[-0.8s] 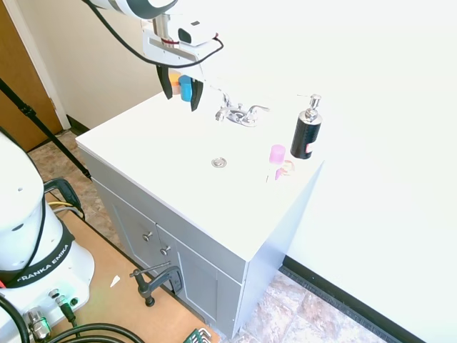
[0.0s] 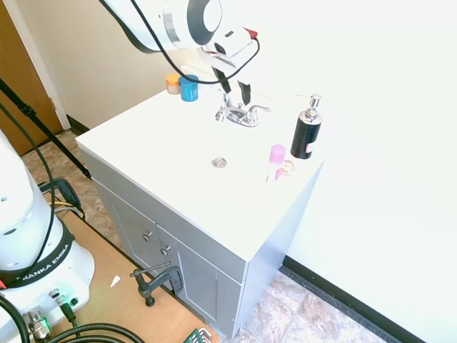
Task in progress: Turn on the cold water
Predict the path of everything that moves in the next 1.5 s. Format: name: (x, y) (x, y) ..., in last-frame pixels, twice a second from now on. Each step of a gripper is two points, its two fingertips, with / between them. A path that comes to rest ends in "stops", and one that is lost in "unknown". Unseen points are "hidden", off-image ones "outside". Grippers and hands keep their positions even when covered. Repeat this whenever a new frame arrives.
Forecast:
robot gripper with black fingers: (228, 93)/(246, 105) (258, 99)/(274, 111) (264, 111)/(280, 124) (258, 117)/(273, 131)

